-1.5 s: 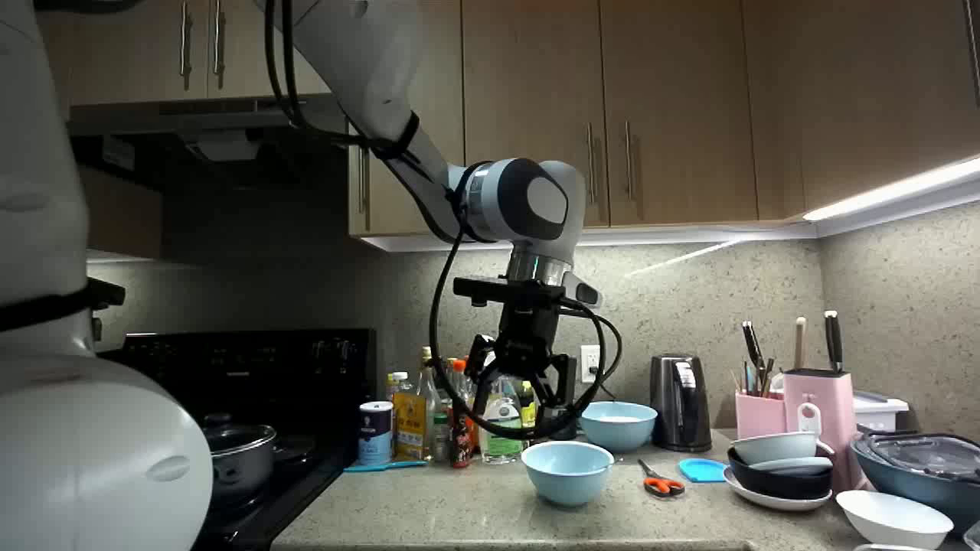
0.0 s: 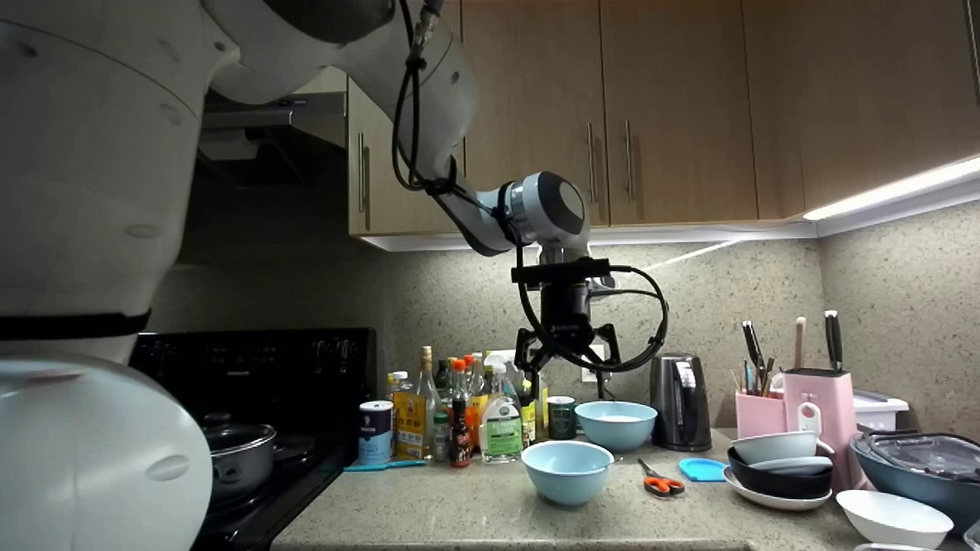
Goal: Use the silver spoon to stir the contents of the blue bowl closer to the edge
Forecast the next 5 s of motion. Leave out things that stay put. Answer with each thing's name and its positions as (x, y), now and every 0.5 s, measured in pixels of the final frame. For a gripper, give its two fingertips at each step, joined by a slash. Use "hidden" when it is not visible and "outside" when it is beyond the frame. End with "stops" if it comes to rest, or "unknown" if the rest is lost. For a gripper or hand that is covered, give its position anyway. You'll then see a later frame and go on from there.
gripper: (600, 401)/(539, 401) (607, 408)/(547, 409) (652, 446)/(593, 447) (655, 450)/(597, 450) (660, 464)/(605, 460) (654, 470)/(603, 465) (627, 470)/(582, 471) (633, 463)/(597, 468) (632, 465)/(595, 466) (628, 465)/(591, 464) (650, 452)/(624, 462)

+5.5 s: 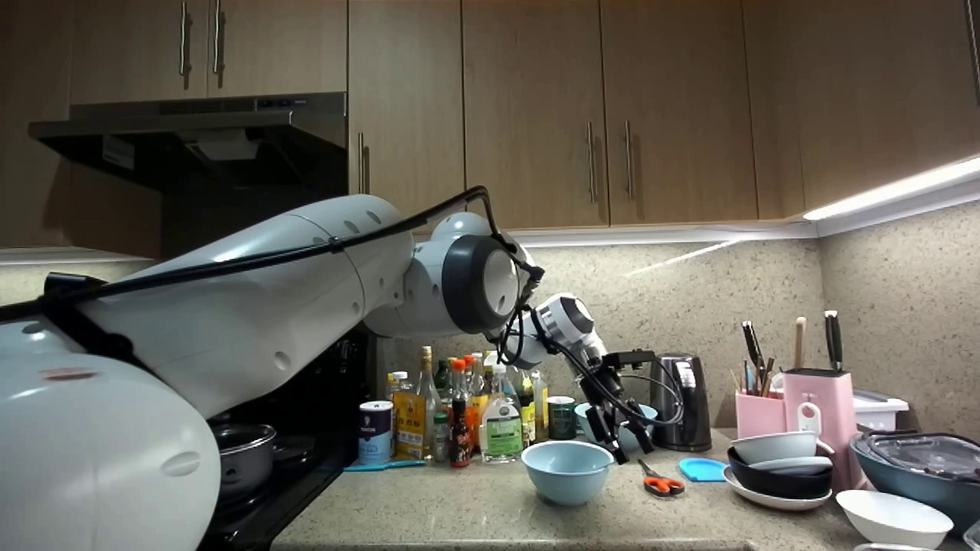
silver spoon: hidden hidden hidden (580, 468) (578, 462) (585, 442) (585, 447) (583, 460) stops
gripper: (651, 453)/(626, 463) (626, 461)/(603, 470) (621, 475)/(607, 480) (616, 473)/(613, 474) (612, 450)/(611, 451) (616, 419)/(615, 420) (620, 411)/(619, 412) (612, 417)/(611, 418) (610, 418)/(607, 423) (613, 396)/(601, 415) (610, 394)/(592, 418)

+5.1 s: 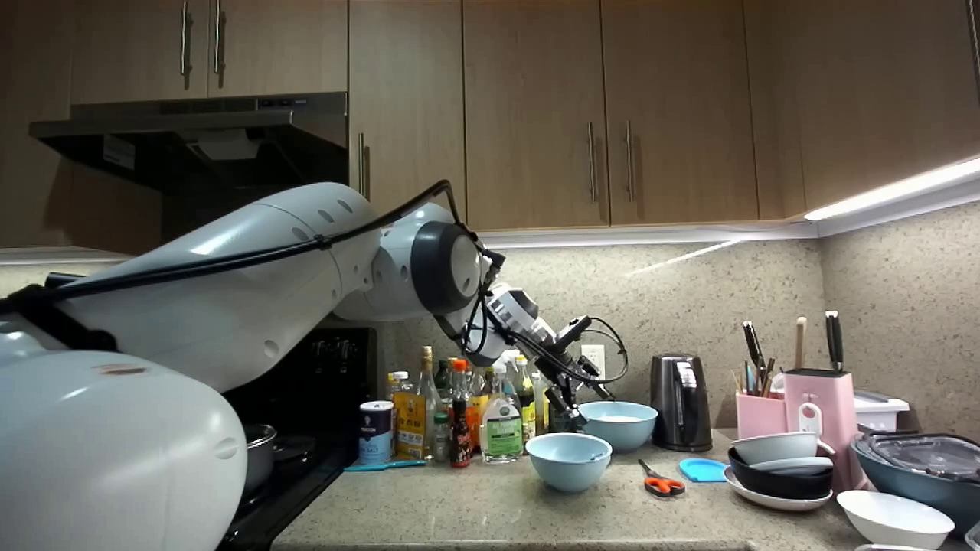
light blue bowl: (568, 461) (568, 461) (568, 461) (568, 461) (568, 461) (567, 460) (557, 458) (557, 458) (557, 458) (552, 453) (548, 455)
silver spoon: (582, 467) (582, 467) (582, 467) (582, 467) hidden hidden (570, 462) (575, 449) (561, 455) (548, 455) (556, 452)
gripper: (607, 398)/(588, 422) (630, 422)/(600, 446) (631, 427)/(599, 450) (625, 452)/(593, 470) (619, 465)/(603, 474) (610, 469)/(608, 470) (593, 462)/(590, 464) (590, 434)/(588, 436) (571, 438)/(569, 441) (556, 443)/(554, 445) (572, 433)/(570, 435)

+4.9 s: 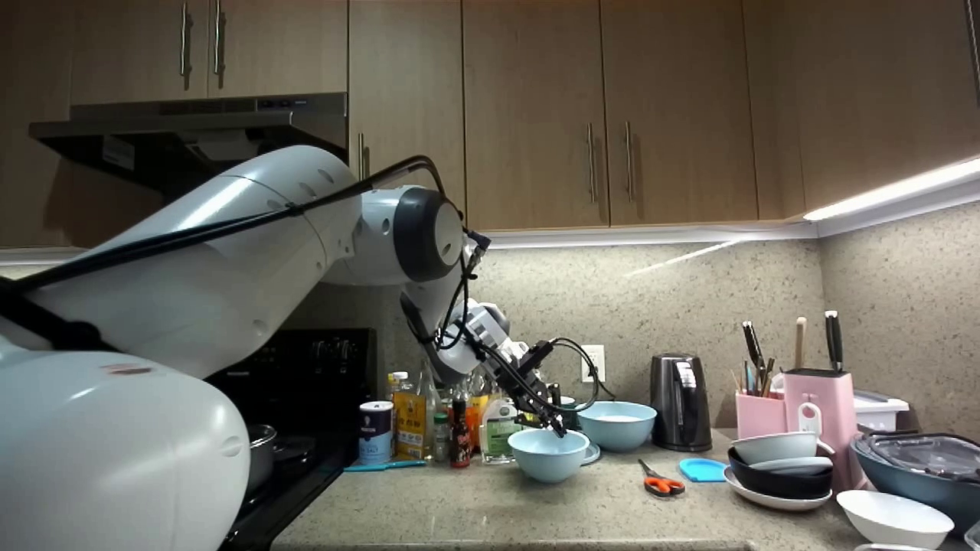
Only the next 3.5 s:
gripper: (565, 434)/(563, 436) (578, 441)/(576, 443) (545, 446)/(543, 448) (534, 437)/(532, 440) (551, 412)/(549, 414) (575, 409)/(567, 420) stops

